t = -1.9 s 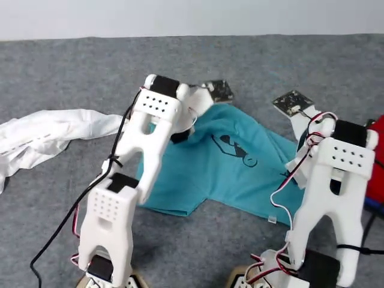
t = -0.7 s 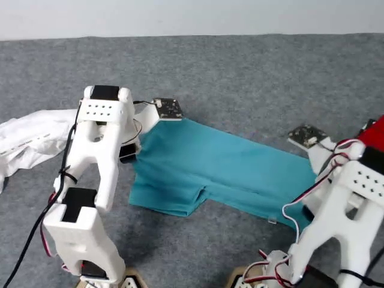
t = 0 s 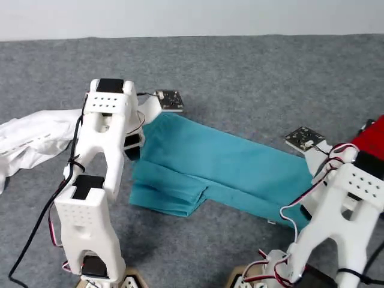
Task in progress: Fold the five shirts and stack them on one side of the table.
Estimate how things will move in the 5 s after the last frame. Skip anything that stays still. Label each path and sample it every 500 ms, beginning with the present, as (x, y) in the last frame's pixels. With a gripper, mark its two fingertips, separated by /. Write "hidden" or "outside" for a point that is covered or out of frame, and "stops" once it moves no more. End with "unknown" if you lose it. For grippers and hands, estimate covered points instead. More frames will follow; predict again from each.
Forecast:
left gripper: (136, 157)/(139, 158) (135, 143)/(143, 149) (144, 139)/(151, 149) (149, 133)/(154, 140) (153, 135)/(159, 142) (158, 137)/(164, 144) (161, 138)/(167, 145) (161, 138)/(167, 145) (162, 136)/(168, 143) (164, 127)/(171, 134) (161, 121)/(170, 127)
right gripper: (307, 215)/(315, 212) (311, 200)/(321, 193) (296, 199)/(307, 192) (293, 196)/(303, 188) (297, 191)/(307, 184) (301, 186)/(311, 180) (305, 179)/(315, 173) (308, 165)/(318, 159) (306, 167)/(316, 160) (306, 165)/(316, 159) (305, 170)/(315, 164)

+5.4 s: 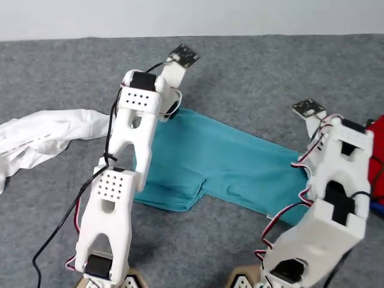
left gripper: (160, 115)/(169, 121) (164, 109)/(175, 115) (159, 105)/(170, 112) (156, 104)/(167, 110) (109, 117)/(122, 121) (63, 135)/(78, 136) (34, 166)/(49, 164) (18, 188)/(34, 184) (22, 192)/(37, 189) stops
right gripper: (304, 175)/(314, 169) (305, 161)/(315, 155) (304, 165)/(314, 159) (304, 167)/(315, 161) (267, 178)/(278, 171) (228, 189)/(239, 181) (195, 197)/(204, 188) (174, 199)/(180, 191) (174, 185)/(178, 181) (184, 166)/(187, 163) (192, 153)/(195, 150)

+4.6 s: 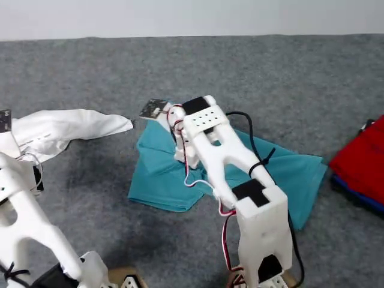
left gripper: (23, 194)/(38, 191) (23, 194)/(38, 191) (23, 194)/(38, 191) (23, 194)/(38, 191) (23, 194)/(38, 191) (25, 194)/(40, 190) (33, 192)/(49, 189) (35, 191)/(50, 188) (35, 191)/(50, 188) (33, 192)/(48, 189) (23, 197)/(39, 194)
right gripper: (188, 162)/(191, 159) (193, 151)/(196, 148) (194, 146)/(201, 140) (176, 163)/(182, 156) (179, 156)/(184, 150) (187, 145)/(191, 140) (197, 141)/(201, 137) (194, 140)/(199, 135) (176, 159)/(181, 154) (172, 162)/(178, 155) (164, 184)/(170, 175)

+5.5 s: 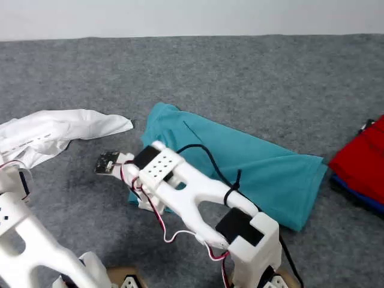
teal T-shirt: (221, 166) (220, 169) (218, 172) (224, 170) (229, 169) stops
left gripper: (12, 203)/(27, 199) (13, 204)/(28, 199) (14, 205)/(29, 200) (14, 206)/(29, 201) (16, 208)/(31, 203) (16, 208)/(31, 203) (16, 207)/(31, 202) (16, 207)/(31, 202) (16, 207)/(31, 202) (20, 204)/(35, 199) (22, 203)/(37, 199)
right gripper: (155, 211)/(161, 200) (154, 212)/(158, 205) (153, 212)/(156, 209) (163, 187)/(166, 183) (174, 171)/(177, 167) (186, 154)/(191, 148) (175, 152)/(182, 144) (168, 158)/(175, 150) (181, 147)/(186, 142) (188, 137)/(193, 132) (184, 145)/(189, 140)

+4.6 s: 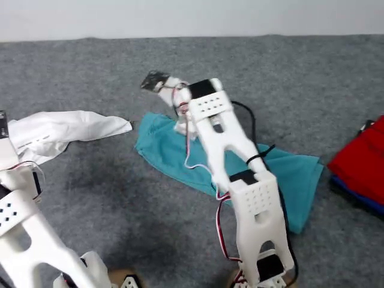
teal T-shirt: (231, 168) (231, 168) (230, 169) (230, 169) (230, 169) (230, 169) (230, 169) (230, 169) (230, 169) (225, 167) (216, 163)
left gripper: (22, 203)/(37, 199) (22, 203)/(37, 199) (22, 203)/(37, 199) (22, 203)/(37, 198) (26, 203)/(41, 198) (27, 205)/(42, 201) (28, 206)/(43, 202) (28, 206)/(43, 202) (28, 206)/(43, 202) (30, 207)/(45, 203) (32, 209)/(47, 205)
right gripper: (189, 135)/(194, 130) (182, 147)/(187, 142) (183, 147)/(188, 142) (198, 132)/(204, 127) (218, 138)/(226, 134) (262, 142)/(277, 141) (283, 171)/(302, 174) (284, 190)/(301, 194) (284, 194)/(293, 197) (275, 187)/(280, 188) (252, 172)/(257, 173)

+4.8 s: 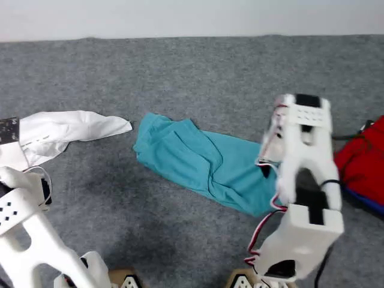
teal T-shirt: (221, 165) (209, 159) (196, 154) (184, 148) (184, 148) (184, 148) (184, 148) (183, 148) stops
left gripper: (32, 209)/(47, 205) (32, 209)/(47, 205) (32, 209)/(47, 205) (32, 209)/(47, 205) (39, 215)/(54, 211) (35, 212)/(50, 208) (31, 208)/(46, 204) (34, 211)/(49, 207) stops
right gripper: (266, 176)/(271, 178) (231, 165)/(236, 165) (196, 153)/(201, 152) (161, 141)/(166, 140) (151, 146)/(158, 143) (152, 133)/(161, 129) (164, 130)/(171, 127) (149, 150)/(156, 146) (141, 146)/(148, 142) (140, 157)/(146, 153) (140, 148)/(147, 144)

